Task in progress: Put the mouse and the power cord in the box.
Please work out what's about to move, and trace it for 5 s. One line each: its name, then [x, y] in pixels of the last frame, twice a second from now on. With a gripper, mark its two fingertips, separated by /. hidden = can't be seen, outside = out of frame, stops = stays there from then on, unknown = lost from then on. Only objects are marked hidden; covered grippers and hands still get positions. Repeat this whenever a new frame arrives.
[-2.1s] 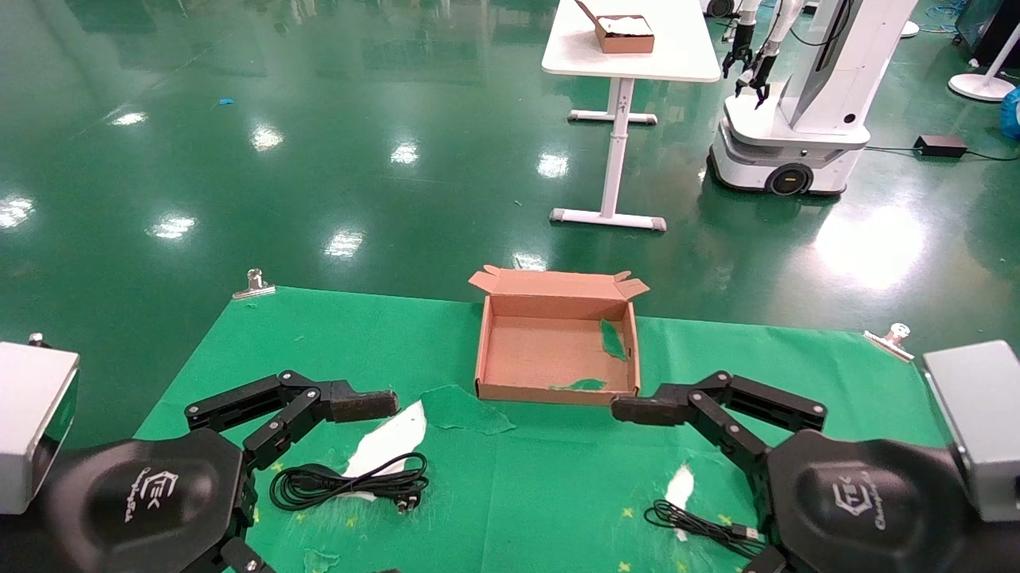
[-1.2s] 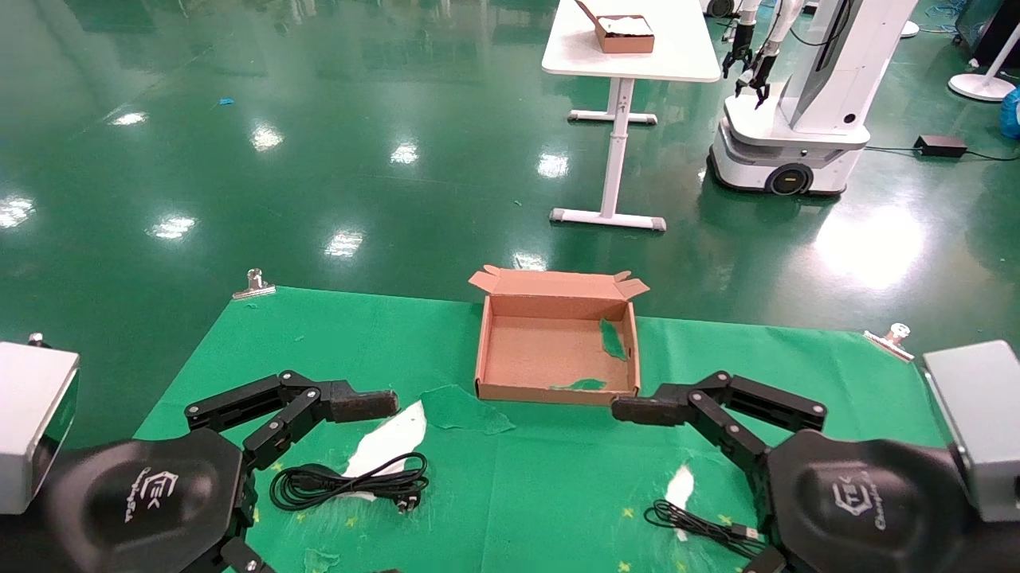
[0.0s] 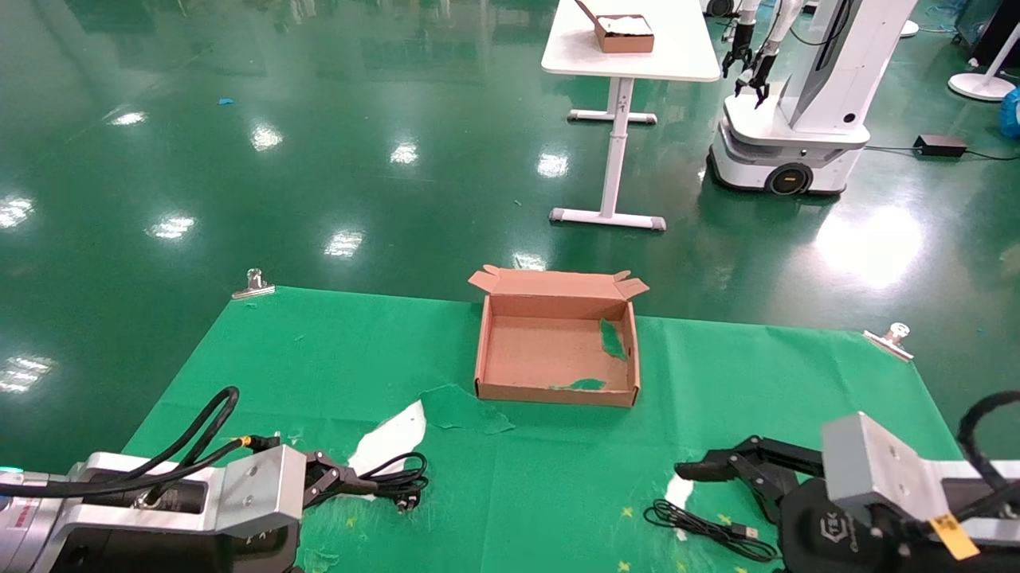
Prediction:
robot's left gripper: outside/[371, 505] outside/[373, 506] outside/[374, 507] outside/[375, 507] outside/[361, 520] [332, 549]/[337, 479] [347, 532]/[349, 465] [367, 503]/[366, 442] [355, 490]/[354, 431] stops
robot's right gripper: [674, 571]/[685, 471] outside/[682, 473] outside/[681, 474] outside/[681, 474] outside/[692, 484] outside/[699, 497] outside/[696, 504] outside/[702, 509] outside/[698, 511] outside/[707, 514] [715, 550]/[723, 485]

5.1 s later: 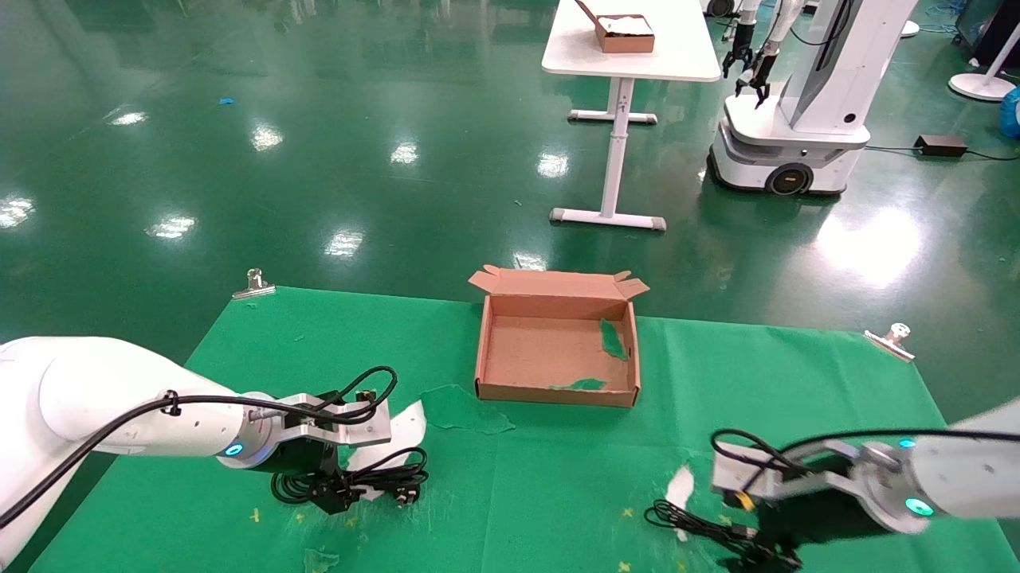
black coiled power cord: [351, 477] [351, 477] [351, 474] [352, 463] [353, 450] [389, 401] [547, 286] [553, 322] [559, 357] [561, 352] [562, 347]
black wired mouse: [768, 471] [768, 471] [768, 471] [768, 471] [769, 472] [774, 466] [789, 417] [764, 401] [739, 385] [649, 370] [559, 355]
robot's left gripper: [356, 487]/[356, 428] [356, 486]/[355, 429] [358, 482]/[357, 433] [361, 471]/[360, 445] [361, 462]/[361, 453] [391, 400]/[390, 392] [519, 303]/[519, 295] [560, 305]/[560, 297] [524, 291]/[524, 275] [359, 255]/[349, 219] [317, 267]/[300, 215]
robot's right gripper: [712, 543]/[719, 479] [695, 530]/[702, 469] [695, 527]/[701, 473] [694, 517]/[698, 484] [693, 506]/[695, 495] [717, 455]/[718, 450] [765, 369]/[767, 365] [780, 327]/[782, 322] [742, 274]/[743, 269] [663, 238]/[665, 233] [540, 237]/[541, 232]

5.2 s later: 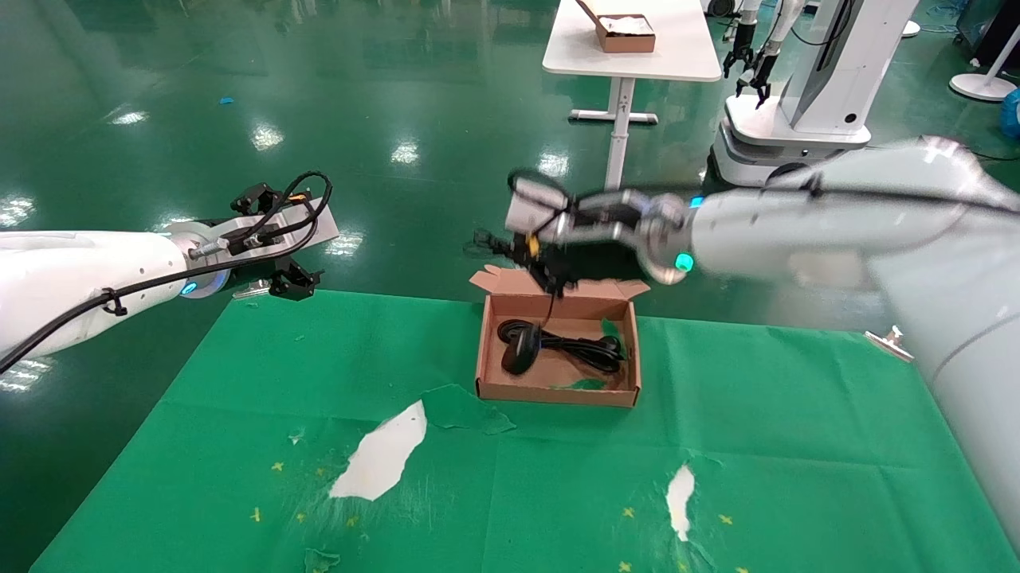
black wired mouse: [523, 349] [552, 359] stops
robot's left gripper: [317, 269]/[299, 214] [316, 270]/[297, 214] [316, 270]/[297, 214] [316, 271]/[298, 215] [344, 330]/[320, 278] [398, 402]/[370, 352] [435, 441]/[408, 382] [424, 496]/[407, 400] outside/[375, 436] outside/[380, 430] [384, 568]/[383, 427]
robot's right gripper: [526, 254]/[527, 249] [568, 287]/[570, 282] [570, 292]/[574, 281] [555, 319]/[569, 289] [543, 349]/[571, 303] [554, 374]/[586, 314] [588, 447]/[611, 354] [621, 547]/[630, 411] stops

